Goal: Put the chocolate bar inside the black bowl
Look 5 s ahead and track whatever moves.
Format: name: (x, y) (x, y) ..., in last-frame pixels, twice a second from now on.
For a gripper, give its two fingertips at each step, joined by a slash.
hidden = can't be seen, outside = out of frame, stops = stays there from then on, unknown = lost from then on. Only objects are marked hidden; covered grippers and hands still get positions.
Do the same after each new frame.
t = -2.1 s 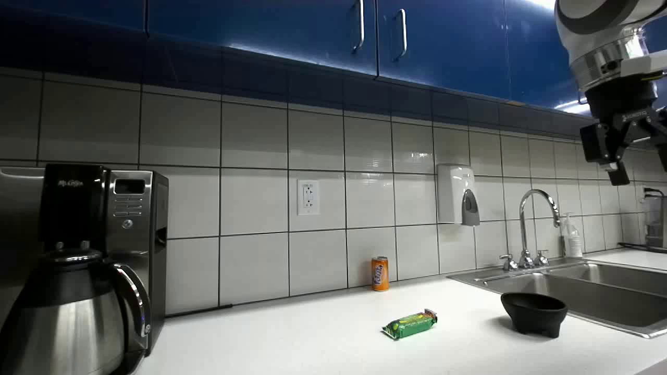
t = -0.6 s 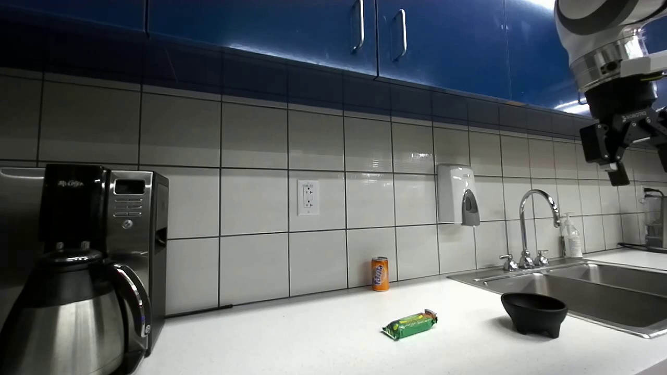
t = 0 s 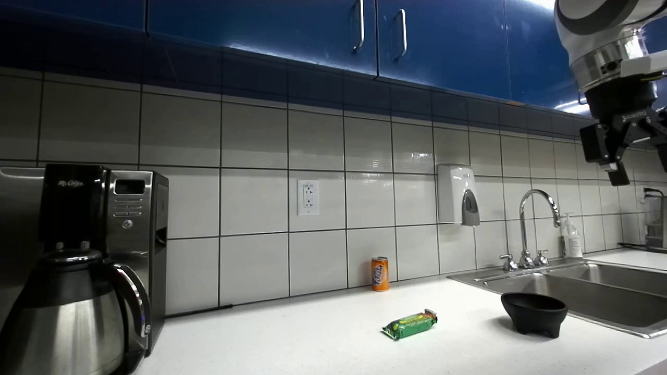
gripper: outside/(625, 185) outside/(622, 186) (645, 190)/(603, 204) (612, 216)/(570, 232) (578, 238)/(536, 252) (540, 252)/(497, 263) (505, 261)/(464, 270) (471, 277)/(430, 284) (459, 287)/(418, 291) (455, 295)/(415, 298) (447, 304)/(407, 305)

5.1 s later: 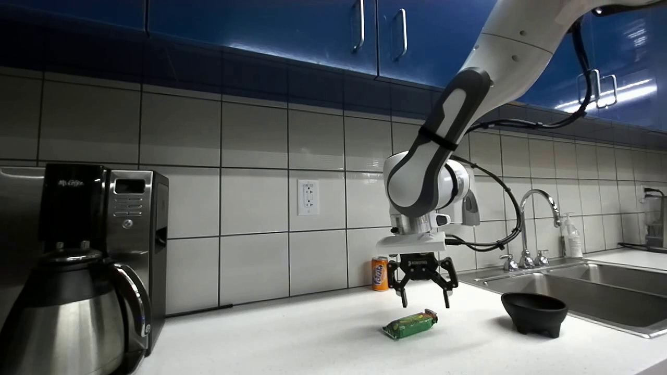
green wrapped chocolate bar: (410, 325) (410, 325) (410, 325) (410, 325) (410, 325) (410, 325) (409, 325) (407, 323) (404, 321) (420, 308) (436, 295)
gripper: (446, 305)/(407, 306) (440, 312)/(402, 311) (433, 317)/(396, 313) (434, 317)/(397, 313) (434, 317)/(397, 313) (433, 321)/(396, 316) (429, 328)/(393, 322) (415, 329)/(399, 326) (416, 324)/(400, 320) (427, 308)/(411, 304) (447, 297)/(431, 294)

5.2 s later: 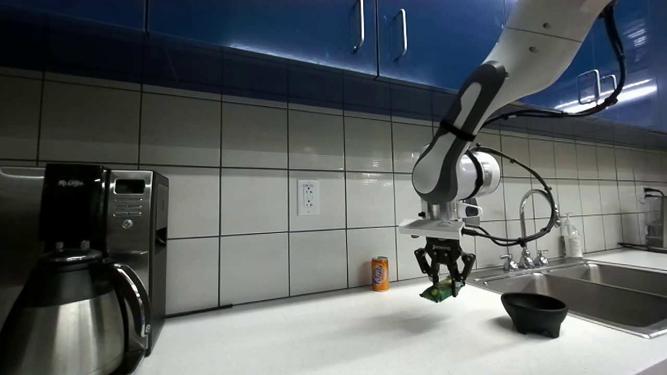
green wrapped chocolate bar: (442, 290) (466, 285) (490, 281) (514, 280) (528, 290) (527, 300) stops
gripper: (454, 295)/(437, 292) (478, 292)/(459, 289) (503, 283)/(484, 280) (529, 285)/(510, 282) (543, 297)/(523, 294) (546, 305)/(517, 301) (545, 296)/(501, 290) (531, 278)/(488, 272) (536, 279)/(489, 274) (534, 274)/(487, 272) (531, 270)/(481, 270)

